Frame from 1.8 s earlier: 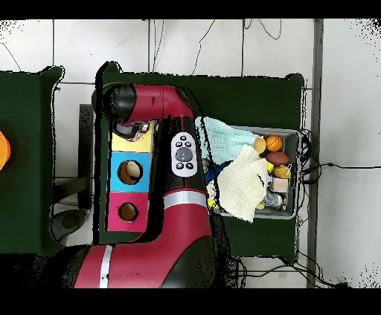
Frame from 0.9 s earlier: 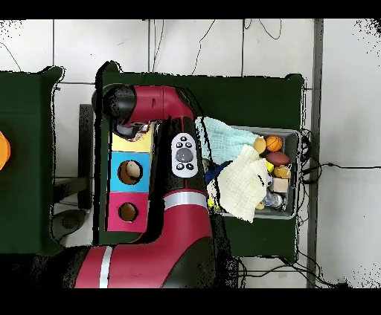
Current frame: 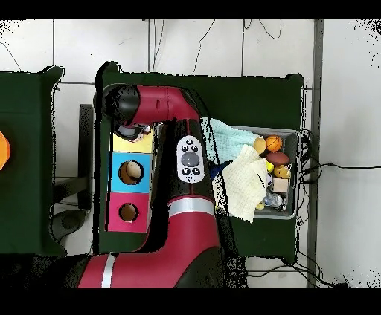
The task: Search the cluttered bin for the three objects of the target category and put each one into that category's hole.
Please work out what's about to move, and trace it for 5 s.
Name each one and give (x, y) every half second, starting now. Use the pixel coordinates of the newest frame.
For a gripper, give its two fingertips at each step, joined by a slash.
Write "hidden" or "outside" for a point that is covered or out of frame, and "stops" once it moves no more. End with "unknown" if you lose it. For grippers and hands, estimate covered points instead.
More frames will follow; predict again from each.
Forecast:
gripper: (139, 128)/(139, 128) (139, 128)/(139, 128) (139, 128)/(139, 128) (137, 128)/(139, 128) (137, 127)/(139, 128) (136, 123)/(140, 124) (136, 109)/(149, 112) (136, 101)/(150, 104) (137, 86)/(151, 89) (144, 74)/(148, 75) (147, 71)/(147, 71)

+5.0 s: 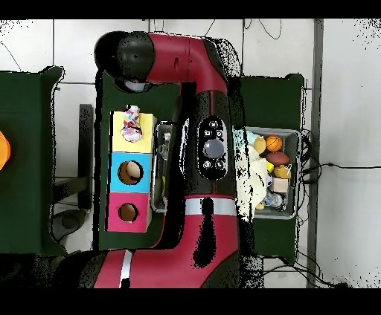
gripper: (147, 71)/(147, 71) (147, 69)/(147, 69) (146, 73)/(146, 73) (147, 80)/(147, 80) (151, 86)/(151, 86) (153, 93)/(153, 93) (153, 100)/(153, 100) (146, 101)/(146, 101) (143, 102)/(143, 102) (144, 102)/(144, 102) (145, 106)/(145, 106)

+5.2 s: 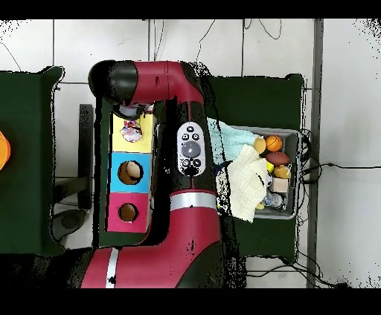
gripper: (143, 107)/(143, 107) (131, 108)/(131, 108) (133, 107)/(133, 107) (146, 112)/(146, 112) (146, 117)/(146, 117) (145, 121)/(145, 121) (141, 122)/(141, 122) (136, 122)/(136, 122) stops

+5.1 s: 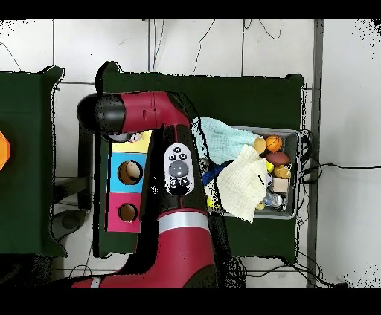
gripper: (134, 122)/(134, 122) (133, 128)/(133, 128) (133, 128)/(133, 128) (133, 129)/(133, 129) (133, 128)/(133, 128) (133, 129)/(133, 129) (130, 137)/(130, 137) (119, 137)/(119, 137) (124, 129)/(124, 129) (134, 124)/(134, 124) (138, 122)/(138, 122)

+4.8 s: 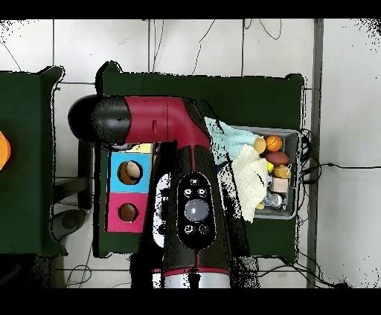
gripper: (135, 123)/(135, 123) (140, 124)/(140, 124) (141, 128)/(141, 128) (135, 130)/(135, 130) (129, 133)/(129, 133) (132, 135)/(132, 135) (136, 136)/(136, 136) (138, 136)/(138, 136) (138, 130)/(138, 130) (139, 127)/(139, 127) (139, 127)/(139, 127)

